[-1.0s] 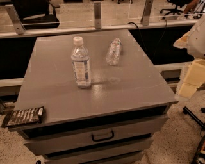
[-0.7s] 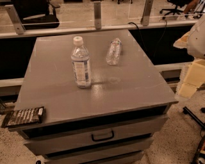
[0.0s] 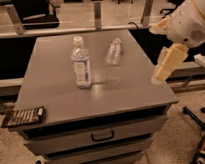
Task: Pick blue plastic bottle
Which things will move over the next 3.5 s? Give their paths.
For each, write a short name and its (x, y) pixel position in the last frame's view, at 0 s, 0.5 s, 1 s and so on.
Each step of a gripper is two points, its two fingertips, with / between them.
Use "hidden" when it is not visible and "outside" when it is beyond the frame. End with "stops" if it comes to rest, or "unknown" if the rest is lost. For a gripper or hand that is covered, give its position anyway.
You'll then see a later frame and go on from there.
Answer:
robot gripper: (155, 81)/(150, 30) (126, 75)/(122, 25) (97, 69)/(95, 20) (85, 70)/(83, 24) (80, 72)/(79, 32) (76, 70)/(78, 45) (76, 66)/(79, 48) (78, 63)/(81, 47)

